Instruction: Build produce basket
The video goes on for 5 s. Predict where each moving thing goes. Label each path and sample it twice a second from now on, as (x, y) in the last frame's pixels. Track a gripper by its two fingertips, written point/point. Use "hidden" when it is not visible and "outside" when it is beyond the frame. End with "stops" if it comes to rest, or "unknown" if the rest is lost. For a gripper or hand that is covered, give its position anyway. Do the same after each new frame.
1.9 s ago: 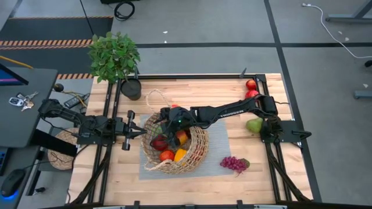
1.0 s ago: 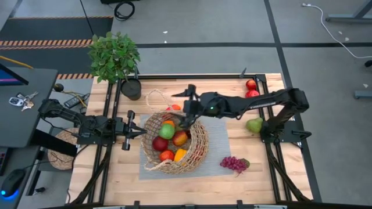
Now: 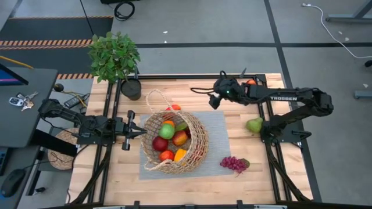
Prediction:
red-yellow apple: (251, 85) (251, 85) (251, 85) (251, 85) (251, 85) (248, 84) (245, 85) (240, 89) (237, 91) stops
right gripper: (219, 82)/(209, 94) (231, 82)/(221, 91) (243, 81)/(233, 89) (253, 81)/(243, 87) (254, 82)/(244, 87) (253, 82)/(243, 88) (251, 82)/(240, 89) (245, 85)/(235, 92) (243, 87)/(232, 94) stops

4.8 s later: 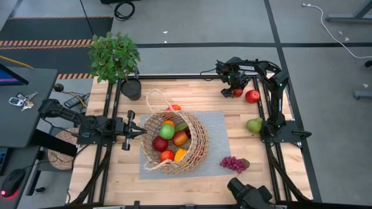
red-yellow apple: (237, 92) (237, 91) (236, 92) (232, 96) (228, 103) (225, 111) (220, 115) (214, 118) (212, 121) (207, 121) (200, 116)
right gripper: (243, 88)/(233, 96) (242, 88)/(233, 96) (240, 89)/(233, 97) (236, 93)/(229, 101) (232, 99)/(225, 107) (227, 106)/(223, 116) (221, 110)/(218, 121) (213, 111)/(210, 125) (210, 114)/(209, 129) (203, 114)/(203, 129) (195, 109)/(196, 124)

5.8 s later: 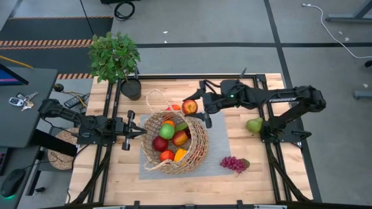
red-yellow apple: (189, 107) (178, 120) (174, 127) (175, 129) (171, 131) (173, 131) (174, 131) (175, 132) (173, 131) (173, 129) (173, 126)
right gripper: (183, 101)/(185, 116) (171, 114)/(174, 128) (166, 121)/(170, 136) (167, 123)/(171, 138) (164, 125)/(169, 140) (165, 125)/(170, 140) (166, 125)/(171, 139) (167, 127)/(173, 141) (166, 126)/(171, 139) (166, 125)/(171, 138) (166, 122)/(171, 135)

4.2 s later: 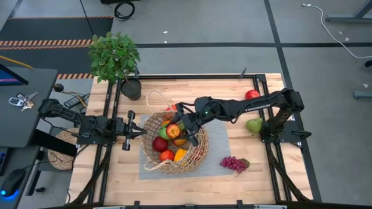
red-yellow apple: (173, 131) (173, 128) (172, 125) (172, 122) (169, 123) (167, 124) (167, 125) (169, 126) (170, 130) (171, 133) (172, 135)
right gripper: (166, 127)/(171, 140) (166, 123)/(171, 137) (166, 120)/(170, 134) (166, 117)/(170, 131) (163, 118)/(167, 131) (160, 118)/(164, 132) (161, 119)/(163, 133) (163, 119)/(164, 133) (162, 123)/(161, 140) (161, 128)/(160, 145) (161, 132)/(164, 145)

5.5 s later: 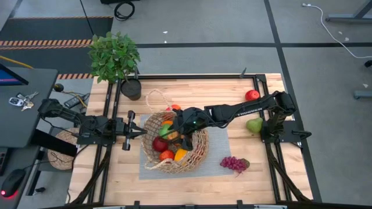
right gripper: (161, 136)/(167, 144) (177, 130)/(183, 135) (195, 118)/(198, 124) (214, 103)/(211, 113) (229, 95)/(222, 105) (242, 90)/(233, 100) (254, 87)/(242, 95) (256, 89)/(244, 97) (257, 90)/(246, 99) (258, 91)/(248, 102) (257, 90)/(251, 102)

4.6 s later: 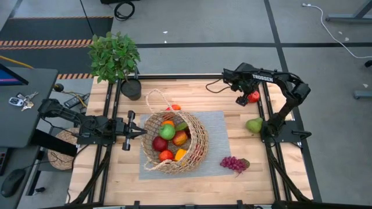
red pomegranate: (253, 96) (253, 96) (253, 95) (251, 91) (247, 90) (236, 91) hidden hidden hidden (215, 108) (204, 110)
right gripper: (258, 92)/(248, 102) (257, 90)/(251, 102) (255, 88)/(253, 102) (253, 85)/(251, 98) (249, 83)/(247, 97) (237, 84)/(237, 98) (228, 87)/(227, 101) (222, 94)/(221, 108) (221, 101)/(220, 115) (218, 101)/(216, 116) (202, 104)/(205, 118)

